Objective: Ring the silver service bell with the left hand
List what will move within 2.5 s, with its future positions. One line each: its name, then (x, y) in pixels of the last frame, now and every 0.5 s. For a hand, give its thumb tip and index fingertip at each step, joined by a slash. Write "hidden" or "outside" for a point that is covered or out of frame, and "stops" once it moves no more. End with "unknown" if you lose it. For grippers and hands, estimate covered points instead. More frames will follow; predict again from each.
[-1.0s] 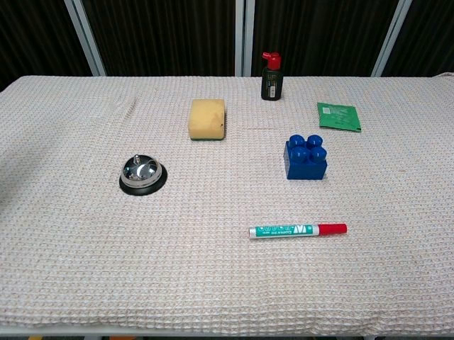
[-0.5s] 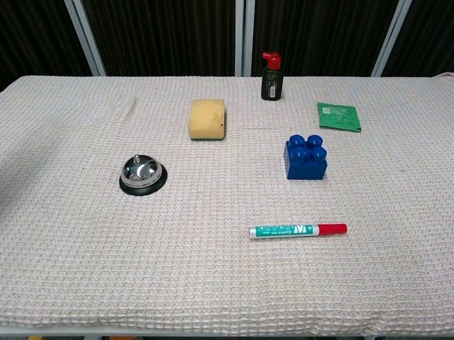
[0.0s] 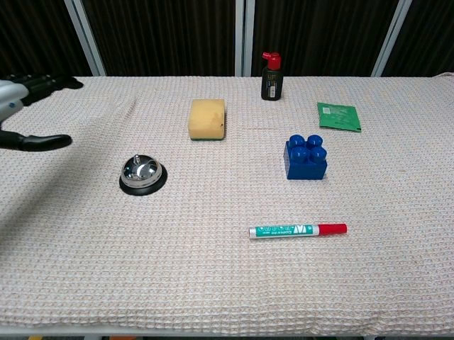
left robot hand: (69, 140)/(80, 86) (143, 191)/(155, 120) (163, 188)/(170, 138) (160, 202)/(167, 153) (161, 201)/(169, 152) (160, 205)/(169, 155)

